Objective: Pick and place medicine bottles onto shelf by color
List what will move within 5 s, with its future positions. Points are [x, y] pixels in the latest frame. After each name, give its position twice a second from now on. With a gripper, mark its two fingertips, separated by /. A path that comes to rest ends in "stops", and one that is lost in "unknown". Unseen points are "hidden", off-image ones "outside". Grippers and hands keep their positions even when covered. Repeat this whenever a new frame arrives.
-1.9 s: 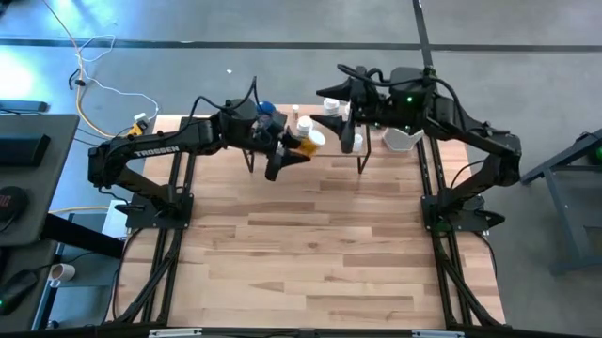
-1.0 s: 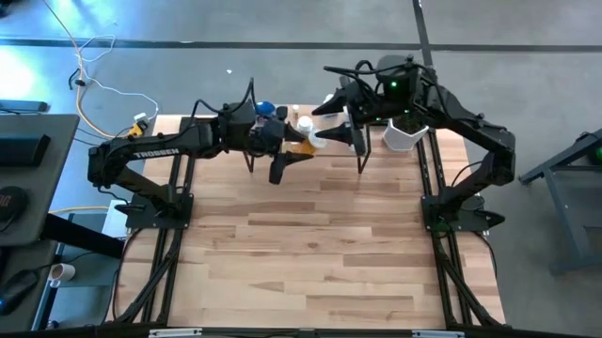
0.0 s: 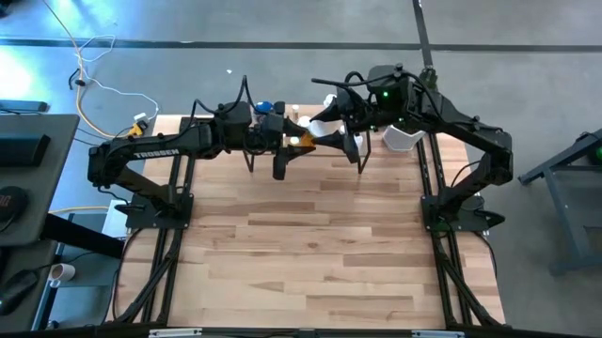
orange pill bottle with white cap: [311, 135] [311, 134] [312, 134] [319, 126] [326, 123] [326, 133] [323, 141] stops
robot's left gripper: [315, 135]/[316, 148] [315, 133]/[316, 146] [315, 131]/[316, 148] [311, 130]/[314, 149] [298, 126]/[303, 144] [277, 108]/[283, 128] stops
robot's right gripper: [311, 140]/[310, 122] [312, 138]/[311, 124] [312, 139]/[311, 125] [316, 127]/[316, 114] [323, 124]/[325, 112] [320, 133]/[325, 124] [316, 141]/[323, 133] stops

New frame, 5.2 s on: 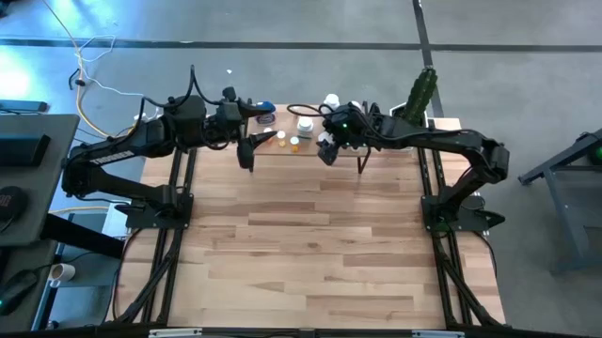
robot's left gripper: [272, 111]/[278, 131] [247, 118]/[251, 140] [243, 154]/[244, 174] [239, 170]/[239, 187] [242, 180]/[241, 194] stops
robot's right gripper: [316, 143]/[325, 131] [311, 129]/[321, 118] [299, 117]/[306, 104] [324, 111]/[327, 100] [375, 116]/[379, 102] [389, 135]/[397, 121] [374, 169]/[377, 156] [371, 188]/[372, 176] [374, 186]/[376, 174] [378, 184]/[380, 171] [378, 184]/[380, 172]

